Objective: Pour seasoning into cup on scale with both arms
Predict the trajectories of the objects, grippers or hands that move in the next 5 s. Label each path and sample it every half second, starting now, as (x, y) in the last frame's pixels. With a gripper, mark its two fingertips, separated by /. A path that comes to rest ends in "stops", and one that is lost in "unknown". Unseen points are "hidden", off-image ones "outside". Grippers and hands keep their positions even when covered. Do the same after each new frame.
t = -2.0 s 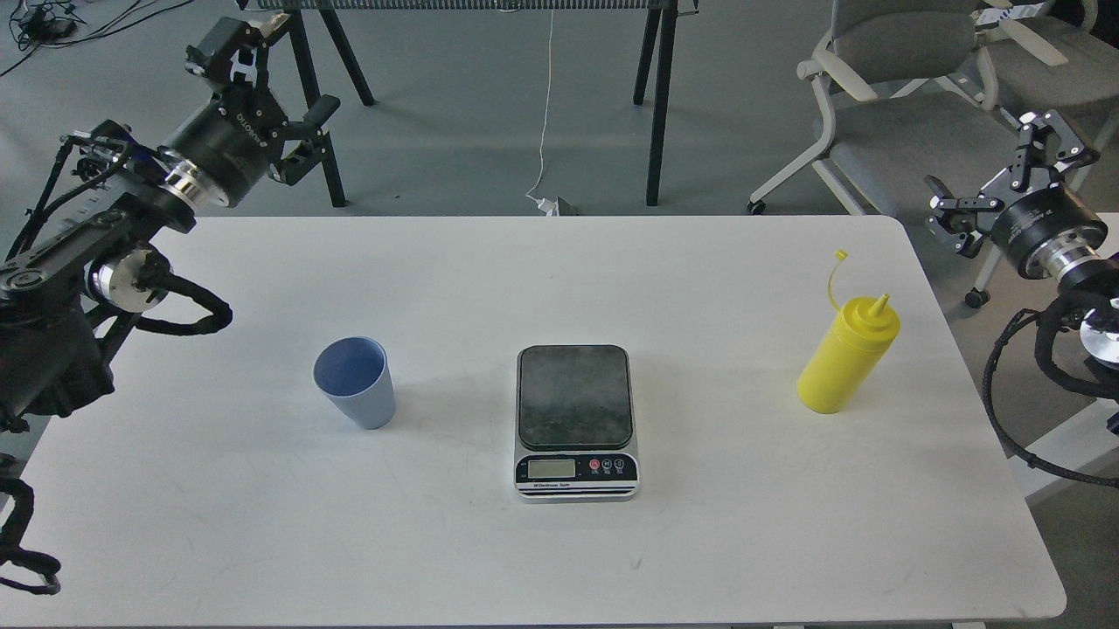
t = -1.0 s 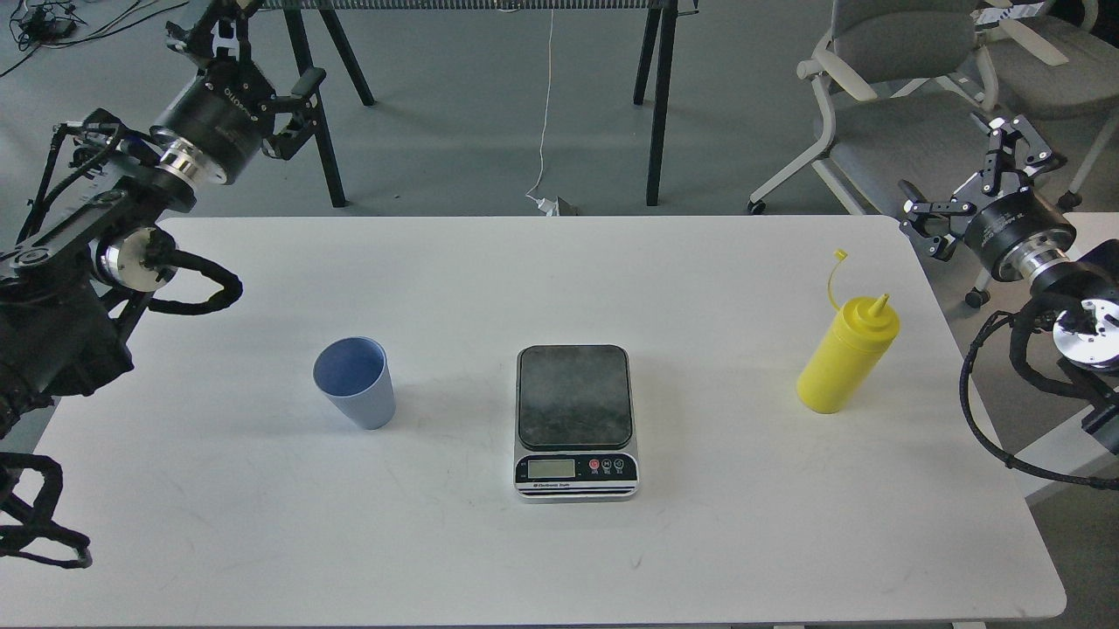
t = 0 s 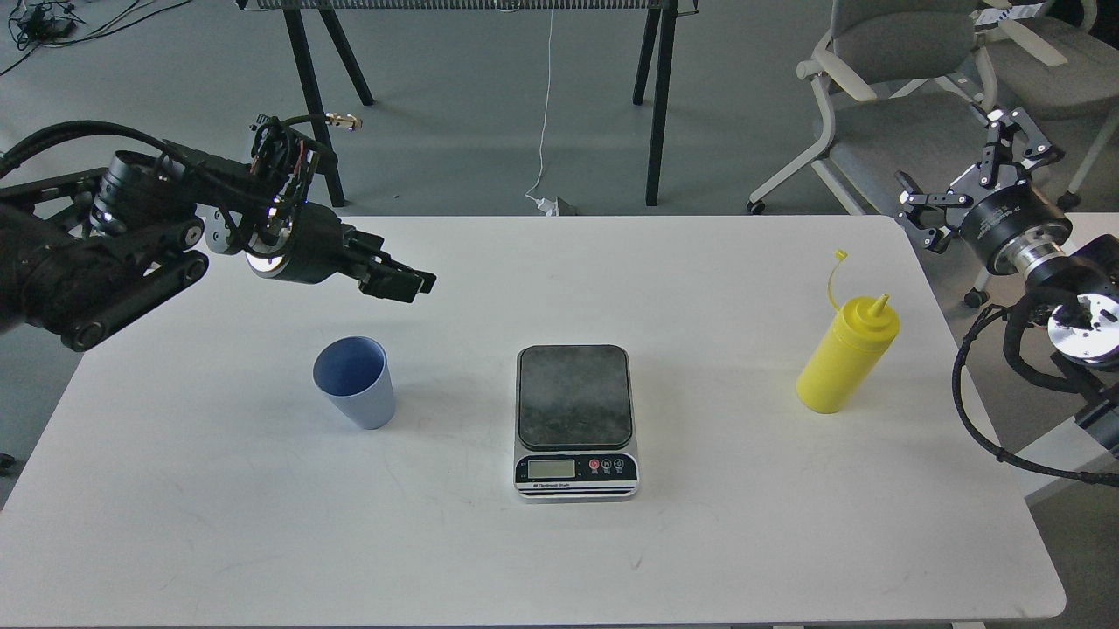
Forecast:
blue plastic cup: (355, 383) (355, 383) (355, 383) (355, 383) (356, 383) (370, 378) (421, 345) (576, 338) (578, 360) (572, 365) (573, 368)
robot's left gripper: (429, 284)/(382, 248) (372, 328)/(330, 280) (362, 355)/(322, 306) (354, 387)/(317, 341) (360, 374)/(339, 352) (357, 357)/(357, 357) (410, 306)/(410, 306) (571, 308)/(570, 308) (573, 334)/(573, 333) (564, 338)/(562, 336) (566, 352)/(553, 336)
robot's right gripper: (971, 107)/(902, 168) (974, 109)/(905, 170) (974, 112)/(905, 173) (976, 114)/(907, 174) (979, 114)/(909, 175) (981, 118)/(912, 178) (984, 116)/(913, 176) (982, 115)/(912, 175) (989, 117)/(918, 176) stops

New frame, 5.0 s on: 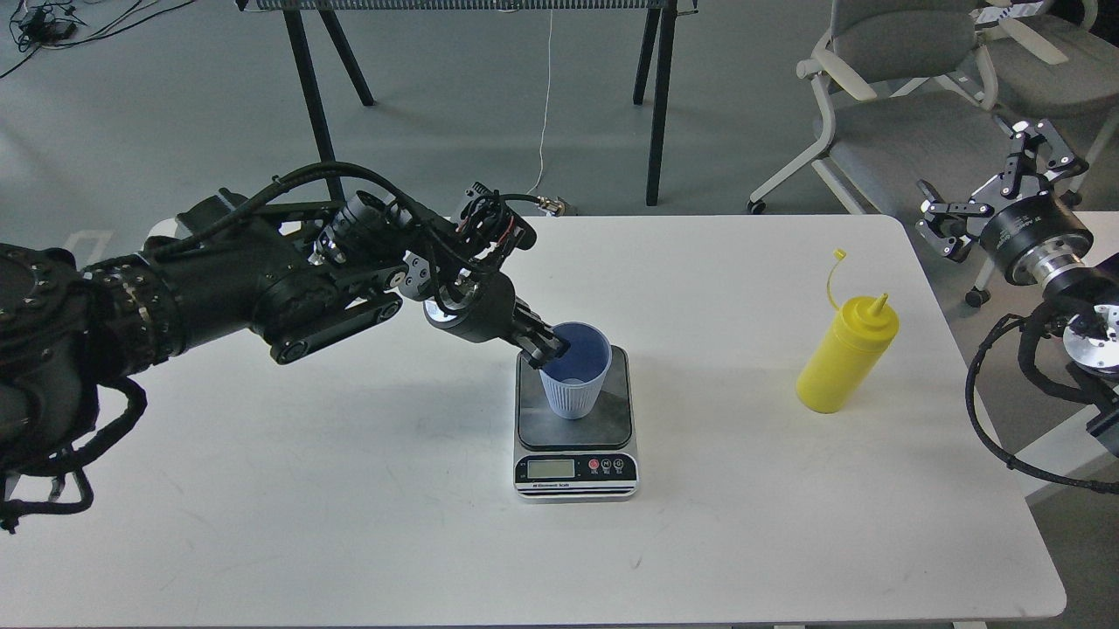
robot's left gripper: (568, 354)/(551, 334) (589, 334)/(545, 296) (601, 116)/(547, 124) outside/(316, 63) (296, 61)/(299, 128) (315, 87)/(316, 151) (332, 119)/(331, 180) (337, 138)/(335, 198) (343, 148)/(338, 206) stops
robot's right gripper: (996, 118)/(925, 177) (995, 118)/(924, 176) (1063, 66)/(972, 121) (1057, 45)/(962, 99) outside/(1038, 33) outside outside outside/(1079, 303) (1054, 351)/(974, 352) (995, 388)/(919, 393) (922, 396)/(851, 410)

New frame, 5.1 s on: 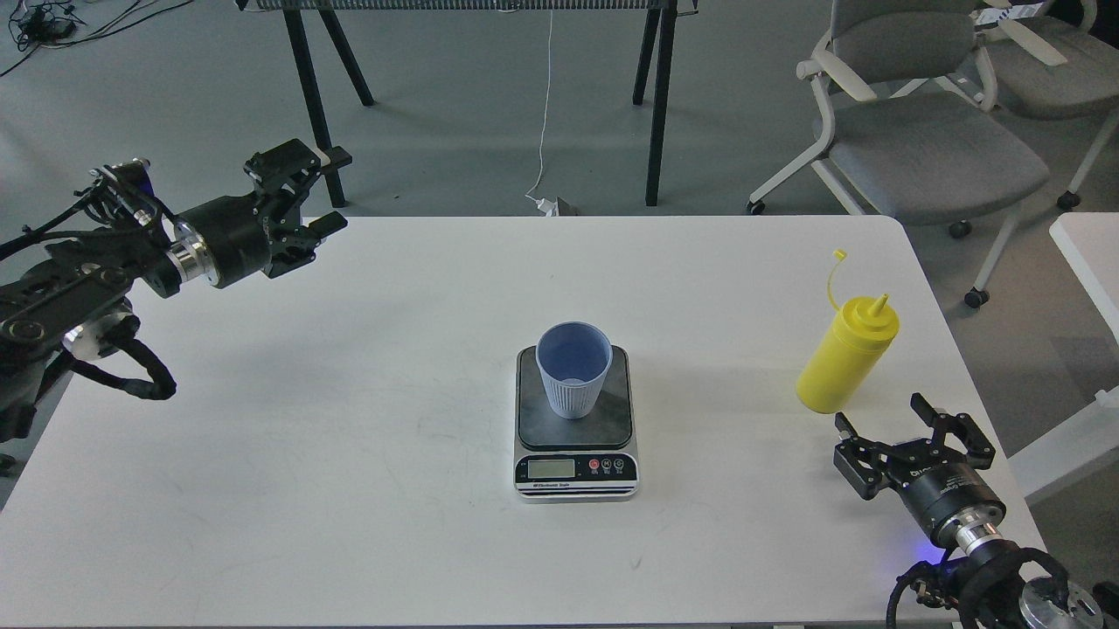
yellow squeeze bottle: (848, 353) (848, 353) (848, 353) (844, 349) (843, 349) (852, 304) (842, 108) (661, 101) (601, 142) (580, 164) (587, 179)
robot's left gripper: (344, 156)/(339, 214) (342, 162)/(338, 220) (340, 166)/(335, 223) (340, 169)/(335, 226) (339, 175)/(334, 232) (334, 177)/(329, 233) (349, 178)/(344, 234) stops
robot's right gripper: (914, 396)/(844, 411) (916, 371)/(845, 388) (889, 365)/(821, 383) (871, 331)/(804, 353) (848, 331)/(813, 343) (837, 327)/(831, 329) (840, 59)/(834, 65) (640, 86)/(640, 93) (572, 137)/(575, 141) (559, 160)/(564, 163) (569, 178)/(574, 179)

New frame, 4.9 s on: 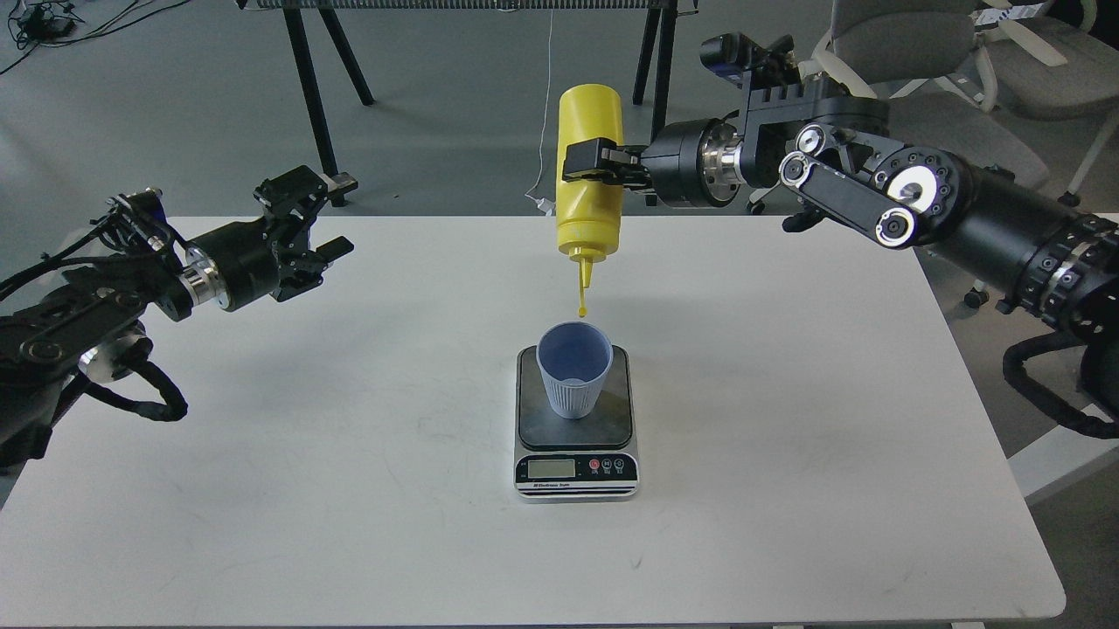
yellow squeeze bottle: (589, 175) (575, 197) (572, 199) (631, 28) hidden (1001, 91) (941, 259) (886, 321) (851, 341) (837, 352) (836, 360)
robot's left gripper: (350, 181)/(345, 238) (349, 182)/(345, 239) (349, 182)/(344, 239) (345, 181)/(341, 238) (345, 183)/(340, 239) (349, 195)/(344, 251) (351, 201)/(346, 256) stops
robot's right gripper: (568, 175)/(573, 176) (552, 200)/(558, 201) (551, 198)/(556, 199) (614, 5)/(617, 12) outside (1011, 96)/(1002, 96) (934, 265)/(927, 265) (865, 311)/(859, 310) (834, 334)/(828, 333) (842, 341)/(818, 339) (868, 351)/(801, 345)

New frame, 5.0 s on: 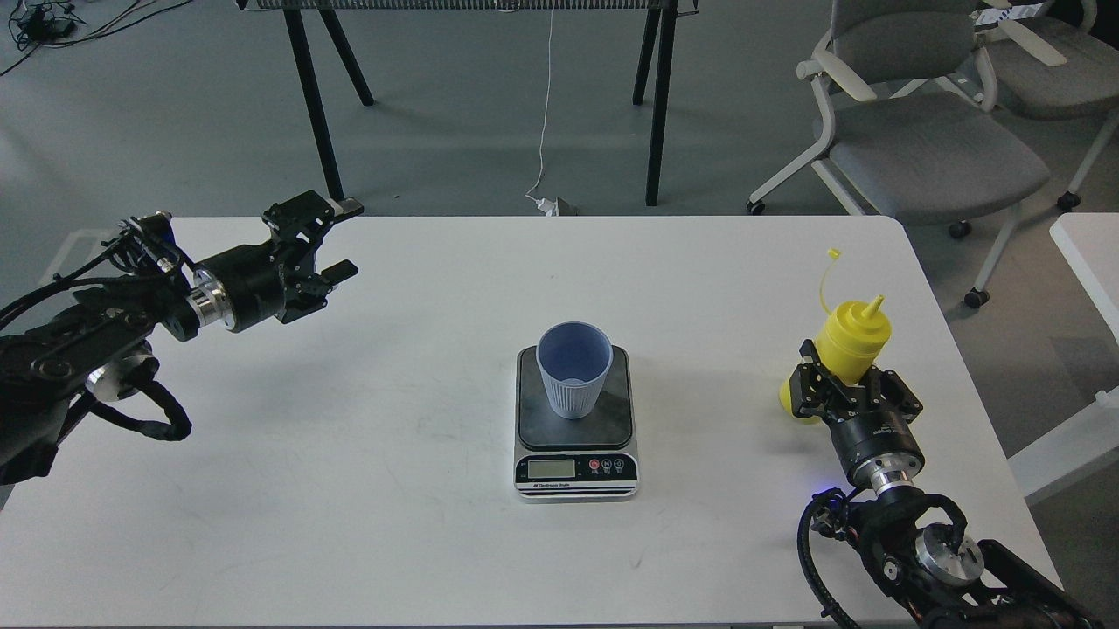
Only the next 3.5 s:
robot's left gripper: (356, 206)/(350, 262) (357, 206)/(351, 261) (359, 209)/(354, 264) (364, 210)/(358, 265) (364, 200)/(359, 256) (370, 142)/(369, 202) (365, 18)/(381, 91) (352, 42)/(373, 114)
robot's right gripper: (867, 350)/(801, 344) (878, 355)/(809, 351) (908, 390)/(836, 388) (943, 424)/(866, 426) outside/(1020, 302) (1051, 63)/(948, 126) (984, 75)/(894, 129) (975, 92)/(888, 143)

